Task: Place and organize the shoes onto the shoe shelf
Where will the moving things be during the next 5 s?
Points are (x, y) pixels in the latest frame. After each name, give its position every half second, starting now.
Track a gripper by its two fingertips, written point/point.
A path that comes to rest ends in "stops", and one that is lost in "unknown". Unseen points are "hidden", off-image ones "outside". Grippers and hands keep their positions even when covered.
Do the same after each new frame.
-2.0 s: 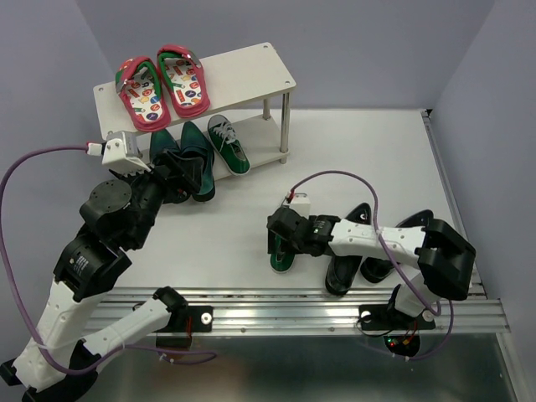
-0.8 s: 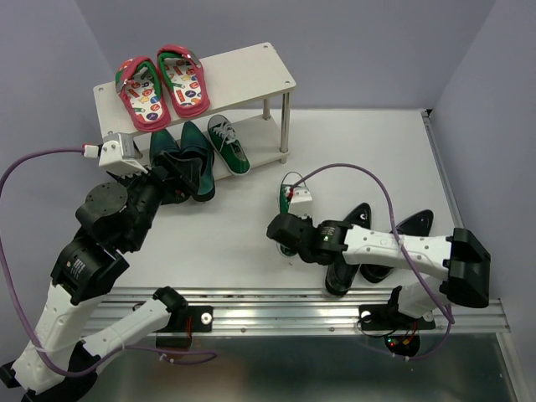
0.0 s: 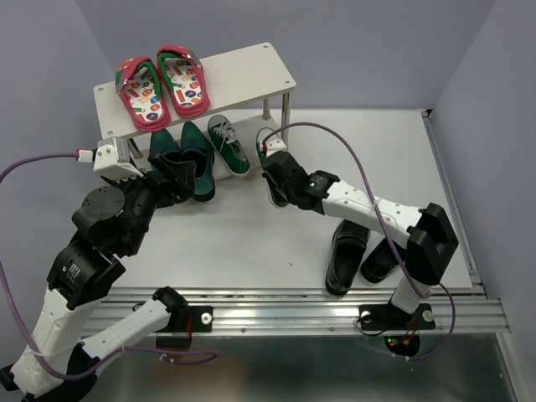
green sneaker with white laces: (272, 168) (264, 150) (256, 141) stops
black glossy loafer: (348, 249) (348, 249) (348, 249) (348, 249) (348, 249) (348, 249) (348, 249) (347, 249) (336, 216) (315, 137) (268, 74)
robot's left gripper: (164, 168)/(197, 160) (161, 170)/(194, 161) (161, 172)/(193, 163) (159, 173)/(191, 164) (161, 171)/(193, 162) (171, 160)/(203, 152) (171, 159)/(204, 150) (173, 155)/(205, 147) (173, 154)/(206, 145) (164, 152)/(197, 143) (154, 156)/(187, 146)
robot's right gripper: (278, 185)/(278, 185) (271, 165)/(271, 165) (264, 157)/(264, 157) (249, 152)/(267, 141) (278, 156)/(307, 152) (334, 212)/(363, 222) (348, 244)/(371, 256) (344, 263)/(357, 270) (346, 247)/(346, 247) (343, 179)/(343, 179) (301, 105)/(302, 105)

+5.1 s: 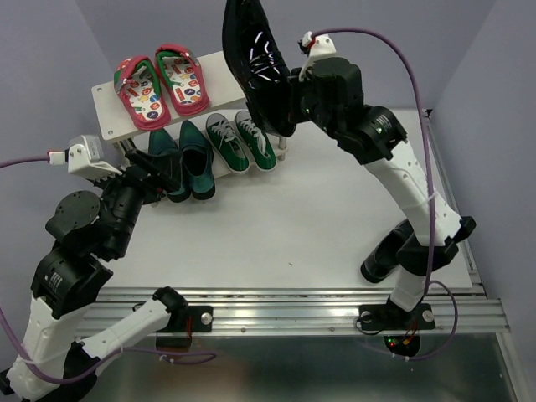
black glossy loafer: (258, 63) (234, 56) (234, 49) (234, 48) (232, 52) (233, 52) (232, 65) (232, 82) stops
robot's left gripper: (152, 159)/(184, 148) (153, 163)/(184, 153) (149, 166)/(180, 156) (146, 168)/(177, 157) (145, 168)/(176, 157) (142, 170)/(172, 159) (138, 173)/(168, 162) stops
robot's right gripper: (287, 95)/(287, 95) (261, 86)/(261, 86) (257, 74)/(258, 74) (256, 74)/(256, 74) (255, 79)/(255, 79) (259, 78)/(259, 78) (256, 80)/(256, 80) (248, 61)/(260, 61) (233, 65)/(263, 64) (238, 84)/(273, 77) (232, 141)/(263, 126)

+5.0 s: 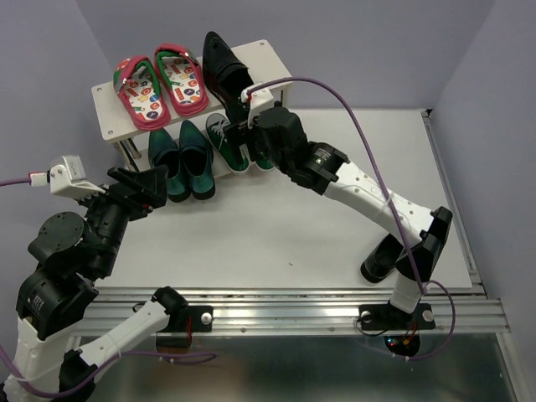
black glossy loafer: (231, 81) (229, 79) (227, 76) (226, 77) (223, 75) (220, 74) (217, 73) stops
red patterned sandal: (182, 80) (182, 80) (182, 80) (182, 80) (180, 79) (177, 79) (173, 79) stops
robot's left gripper: (139, 174)/(169, 163) (136, 175)/(166, 163) (89, 169)/(119, 153) (94, 169)/(125, 154) (94, 169)/(125, 154) (95, 170)/(125, 154) (98, 170)/(129, 155) stops
robot's right gripper: (231, 141)/(262, 125) (228, 127)/(260, 114) (226, 118)/(252, 109) (225, 100)/(252, 91) (217, 96)/(244, 86) (217, 103)/(242, 92) (214, 100)/(239, 89) (208, 99)/(234, 91) (211, 102)/(237, 94) (210, 99)/(236, 90) (209, 104)/(240, 93)

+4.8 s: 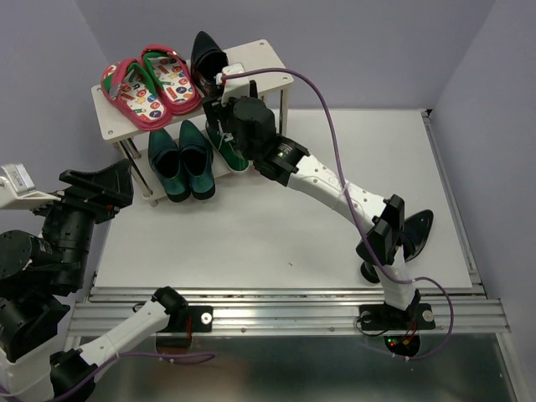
black glossy loafer: (397, 246) (397, 246) (397, 246) (397, 246) (397, 246) (397, 246) (395, 250) (326, 231) (286, 224) stops
robot's left gripper: (102, 170)/(132, 155) (102, 170)/(132, 155) (102, 170)/(132, 155) (113, 165)/(144, 152) (137, 159)/(169, 147) (141, 155)/(173, 144) (143, 154)/(174, 144) (140, 155)/(172, 143) (143, 156)/(175, 144) (149, 156)/(181, 145) (150, 155)/(181, 145)
robot's right gripper: (210, 103)/(237, 93) (210, 105)/(243, 93) (227, 100)/(263, 89) (339, 170)/(372, 180) (357, 231)/(380, 253) (362, 234)/(382, 256) (371, 245)/(374, 247) (313, 217)/(313, 217) (279, 239)/(305, 227) (282, 242)/(311, 235) (279, 248)/(306, 243)

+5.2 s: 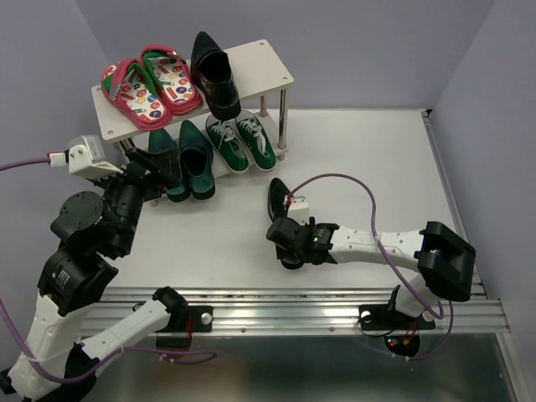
black glossy loafer: (286, 224) (298, 227) (310, 229) (310, 230) (313, 220) (324, 188) (329, 147) (282, 55) (266, 38) (258, 41) (255, 49)
robot's left gripper: (150, 156)/(181, 145) (150, 156)/(182, 145) (150, 156)/(182, 145) (149, 157)/(181, 146) (149, 157)/(180, 146) (149, 157)/(180, 147) (149, 157)/(180, 146) (147, 157)/(179, 147) (145, 162)/(176, 152) stops
robot's right gripper: (281, 245)/(302, 241) (298, 239)/(318, 239) (307, 241)/(326, 241) (305, 234)/(331, 237) (319, 246)/(334, 249) (336, 244)/(336, 244) (355, 176)/(356, 176) (320, 78)/(321, 78) (298, 64)/(298, 64) (287, 68)/(288, 68) (287, 72)/(287, 72)

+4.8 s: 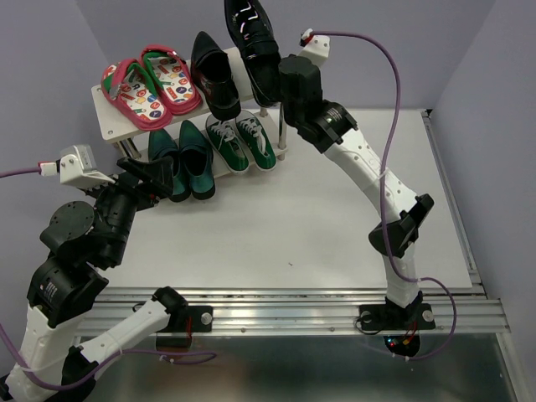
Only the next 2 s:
black glossy loafer: (255, 46) (255, 53) (255, 60) stops
robot's left gripper: (143, 165)/(174, 154) (143, 165)/(174, 154) (142, 166)/(174, 154) (143, 165)/(174, 154) (153, 158)/(185, 148)
robot's right gripper: (285, 73)/(285, 73) (287, 71)/(287, 71) (264, 47)/(287, 58) (259, 48)/(288, 60) (325, 81)/(358, 94)

